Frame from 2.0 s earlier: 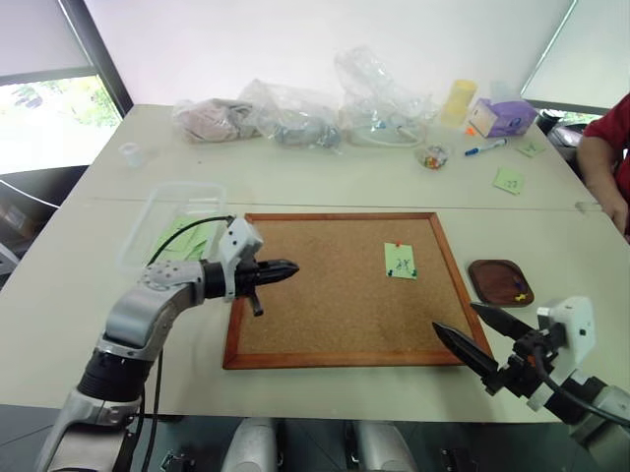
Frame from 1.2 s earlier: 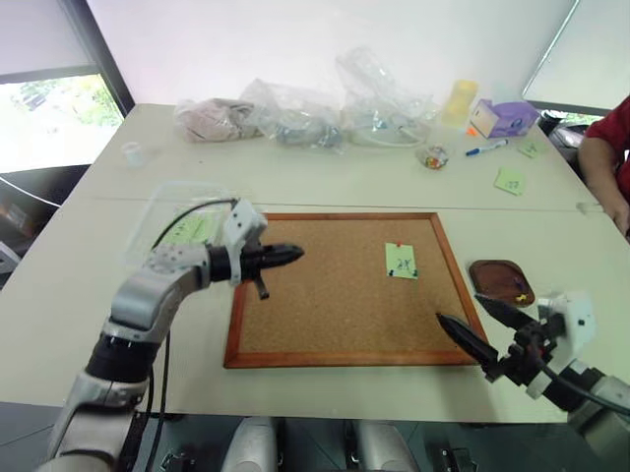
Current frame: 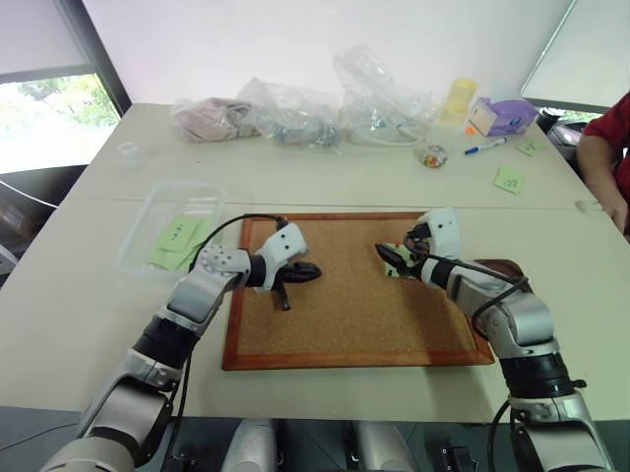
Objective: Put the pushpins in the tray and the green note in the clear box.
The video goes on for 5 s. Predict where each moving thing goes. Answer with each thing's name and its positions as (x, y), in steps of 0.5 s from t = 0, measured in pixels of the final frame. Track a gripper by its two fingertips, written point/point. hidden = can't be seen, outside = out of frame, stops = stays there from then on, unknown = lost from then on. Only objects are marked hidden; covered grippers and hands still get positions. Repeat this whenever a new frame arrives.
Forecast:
red pushpin: (398, 244) hidden hidden hidden hidden hidden hidden hidden (526, 286) stops
right gripper: (376, 245)/(407, 236) (394, 243)/(399, 241) (394, 238)/(399, 236) (410, 229)/(414, 227) (447, 222)/(451, 220) (477, 248)/(492, 245) (476, 263)/(503, 260) (459, 250)/(504, 247) (405, 264)/(446, 257) (409, 268)/(420, 266) (420, 265)/(423, 264)

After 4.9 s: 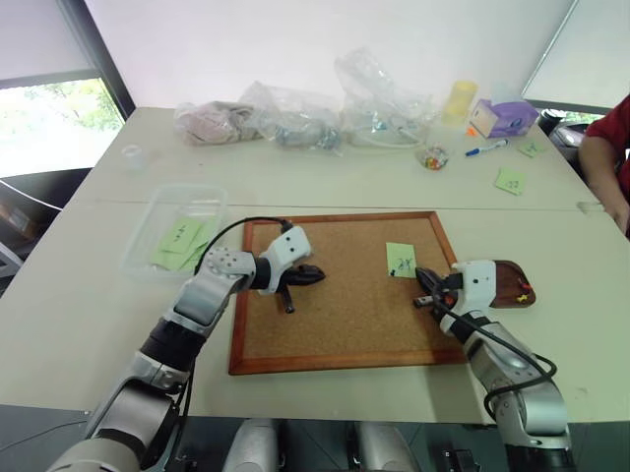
green paper note: (402, 261) (402, 261) (402, 262) (402, 262) (402, 262) (402, 262) (402, 262) (410, 256) (422, 248) (426, 240) (411, 248)
left gripper: (325, 276)/(325, 273) (326, 277)/(326, 274) (326, 277)/(326, 274) (326, 277)/(326, 274) (325, 277)/(325, 274) (326, 277)/(326, 274) (327, 277)/(327, 274) (335, 258)/(335, 255) (350, 226)/(348, 223) (376, 206)/(371, 202) (420, 220)/(411, 214)
right gripper: (415, 268)/(419, 267) (436, 253)/(440, 251) (490, 264)/(494, 262) (483, 266)/(515, 265) (459, 244)/(507, 243) (392, 263)/(431, 255) (387, 271)/(398, 267) (396, 263)/(400, 262) (405, 251)/(408, 250) (405, 244)/(408, 242) (388, 256)/(392, 253)

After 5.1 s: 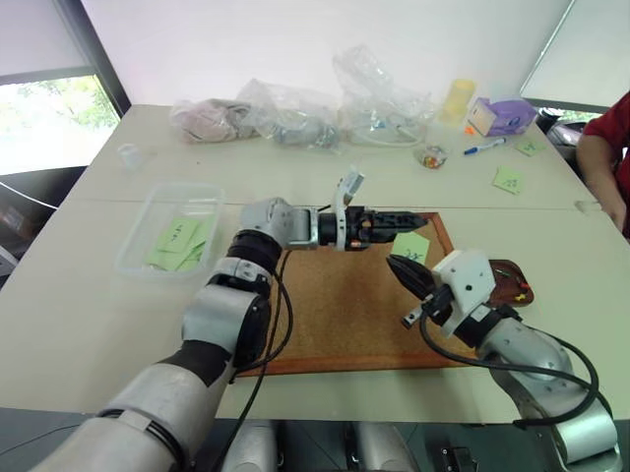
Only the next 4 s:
green paper note: (409, 250) (408, 248) (392, 240) (382, 227) (370, 226) (365, 224) (334, 212) (199, 210) (177, 224)
left gripper: (427, 222)/(418, 216) (417, 247)/(414, 244) (404, 230)/(401, 228) (395, 215)/(393, 213) (382, 214)/(381, 211) (377, 213)/(376, 211) (345, 202)/(345, 200) (213, 203)/(212, 200) (200, 190)/(175, 176)
right gripper: (386, 259)/(390, 256) (386, 260)/(389, 257) (454, 227)/(459, 225) (497, 256)/(501, 254) (488, 269)/(493, 267) (485, 259)/(520, 260) (488, 245)/(532, 256) (346, 260)/(379, 236) (342, 263)/(375, 237)

